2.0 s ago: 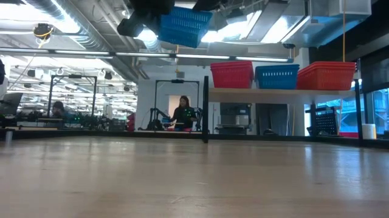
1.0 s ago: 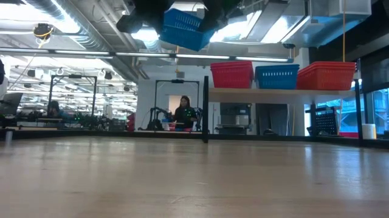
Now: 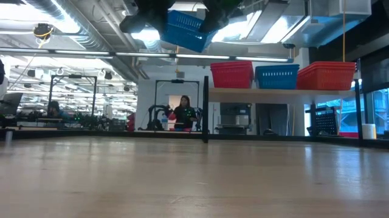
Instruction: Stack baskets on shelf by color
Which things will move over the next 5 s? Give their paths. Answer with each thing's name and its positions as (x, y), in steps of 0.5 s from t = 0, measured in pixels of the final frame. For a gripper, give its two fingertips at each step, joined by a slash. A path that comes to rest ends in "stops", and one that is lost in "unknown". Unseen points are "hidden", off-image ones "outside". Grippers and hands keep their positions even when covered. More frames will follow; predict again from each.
blue plastic basket: (188, 31) (189, 31) (189, 31) (189, 30) (189, 30) (190, 30) (194, 35) (198, 36) (233, 15) (250, 8) (257, 10)
robot's left gripper: (168, 29)/(167, 31) (170, 30)/(168, 32) (170, 30)/(168, 32) (170, 30)/(167, 33) (171, 29)/(167, 35) (174, 31)/(170, 36) (186, 11)/(183, 17) outside outside outside outside
robot's right gripper: (199, 37)/(199, 37) (199, 37)/(199, 37) (200, 37)/(200, 37) (200, 37)/(200, 37) (200, 37)/(200, 37) (200, 37)/(200, 37) (204, 41)/(204, 41) (211, 43)/(211, 43) (251, 20)/(251, 20) (263, 16)/(263, 16) (266, 16)/(266, 16)

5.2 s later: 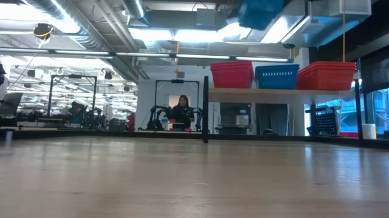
blue plastic basket: (261, 10) (267, 27) (273, 44) (275, 54) (274, 58) (274, 62) (273, 63) (271, 62) (271, 60) (270, 58) (271, 55)
robot's right gripper: (272, 18)/(272, 18) (295, 39)/(295, 39) (286, 60)/(286, 60) (290, 66)/(290, 66) (289, 70)/(290, 70) (288, 70)/(289, 71) (285, 70)/(288, 70) (286, 70)/(289, 70) (287, 70)/(289, 70) (285, 69)/(287, 70) (285, 61)/(287, 62)

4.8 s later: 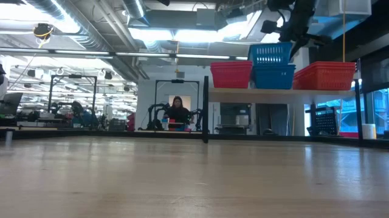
blue plastic basket: (270, 57) (271, 55) (271, 56) (270, 55) (269, 55) (270, 55) (271, 58) (270, 59) (266, 59) (266, 60) (267, 66)
robot's right gripper: (283, 65)/(285, 65) (285, 62)/(287, 62) (283, 62)/(285, 62) (284, 62)/(285, 62) (283, 62)/(285, 62) (283, 62)/(284, 62) (281, 61)/(286, 63) (276, 59)/(281, 61) stops

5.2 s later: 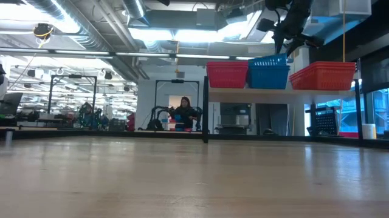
stack of orange baskets: (325, 76) (325, 76) (325, 76) (325, 76) (324, 76) (321, 76) (315, 76) stops
robot's left gripper: (169, 3)/(169, 2) (169, 3)/(169, 2) (169, 3)/(169, 2) (170, 1)/(170, 0) outside outside outside (169, 3)/(169, 3) outside outside outside
robot's right gripper: (276, 62)/(281, 64) (276, 59)/(281, 61) (287, 61)/(292, 62) (310, 64)/(316, 63) (309, 74)/(314, 72) (305, 77)/(310, 76) (294, 78)/(299, 77) (291, 59)/(296, 59) (283, 6)/(285, 10) outside outside

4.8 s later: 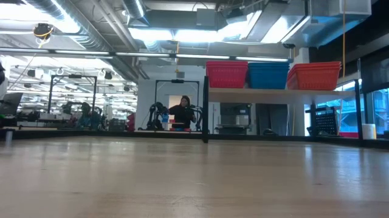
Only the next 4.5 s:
robot's left gripper: outside outside outside outside (89, 12)/(89, 12) (98, 28)/(98, 28) (97, 33)/(97, 33) stops
robot's right gripper: outside outside outside outside outside (314, 29)/(314, 29) (314, 35)/(314, 35) (314, 40)/(313, 40) stops

